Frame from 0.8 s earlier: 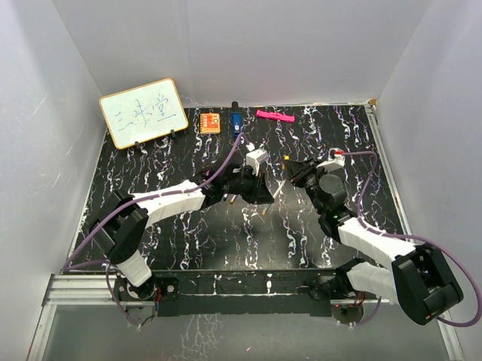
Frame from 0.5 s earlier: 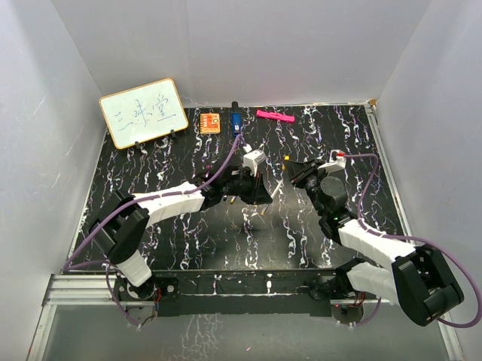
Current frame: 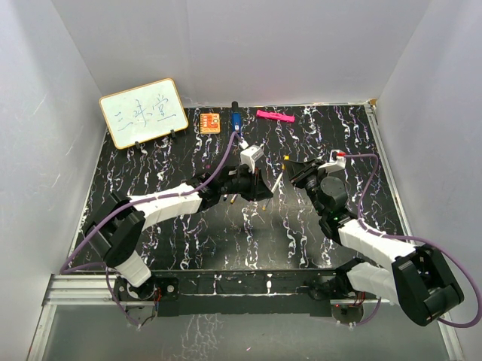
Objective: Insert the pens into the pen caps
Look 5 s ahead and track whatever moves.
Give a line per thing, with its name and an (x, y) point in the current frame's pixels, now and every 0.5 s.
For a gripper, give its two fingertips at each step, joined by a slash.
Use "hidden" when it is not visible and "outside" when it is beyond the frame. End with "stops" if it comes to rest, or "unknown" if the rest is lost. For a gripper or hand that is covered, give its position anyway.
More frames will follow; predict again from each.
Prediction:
white pen with yellow ends: (273, 190) (273, 187) (273, 187) (273, 187) (273, 186) (271, 181) (267, 168) (257, 158) (253, 160) (255, 167) (258, 174)
yellow pen cap: (285, 162) (285, 162) (284, 162) (282, 162) (282, 162) (280, 162) (269, 150) (256, 140) (252, 141) hidden hidden
robot's left gripper: (272, 194)/(273, 194) (272, 193)/(272, 193) (272, 192)/(273, 192) (272, 192)/(272, 192) (271, 190)/(272, 190) (270, 181)/(271, 182) (268, 175)/(269, 175) (258, 149)/(258, 150) (254, 168)/(255, 168) (258, 179)/(259, 179) (259, 179)/(259, 180)
robot's right gripper: (286, 160)/(287, 161) (285, 162)/(286, 162) (284, 162)/(285, 162) (283, 162)/(284, 162) (282, 162)/(282, 163) (280, 162)/(280, 162) (270, 156)/(271, 156) (262, 180)/(262, 180) (267, 149)/(278, 149) (260, 145)/(273, 145) (257, 150)/(265, 150)

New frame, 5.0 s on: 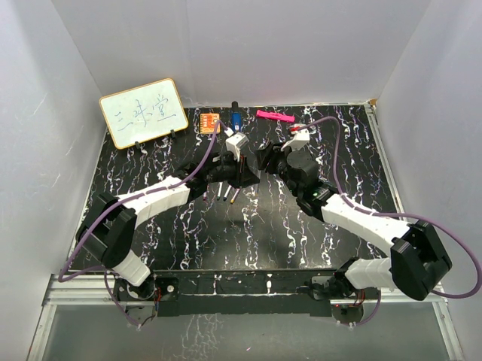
white pen with yellow ends: (258, 174) (258, 173) (259, 172) (256, 179) (256, 191) (258, 197) (263, 189) (268, 187) stops
yellow pen cap: hidden (263, 154) (264, 153) (261, 156) hidden hidden hidden (269, 174) stops
robot's left gripper: (259, 179)/(259, 180) (260, 177)/(260, 177) (259, 172)/(260, 172) (255, 161)/(256, 161) (249, 140)/(249, 140) (230, 147)/(233, 148) (224, 154)/(231, 156) (211, 157)/(233, 161) (189, 159)/(214, 160) (169, 158)/(194, 155) (157, 160)/(182, 155)
robot's right gripper: (257, 150)/(265, 150) (259, 153)/(260, 153) (260, 151)/(261, 151) (255, 158)/(256, 158) (253, 180)/(254, 180) (259, 177)/(260, 177) (264, 171)/(266, 172) (260, 165)/(271, 168) (287, 150)/(302, 158) (331, 164)/(344, 175) (331, 162)/(348, 177)

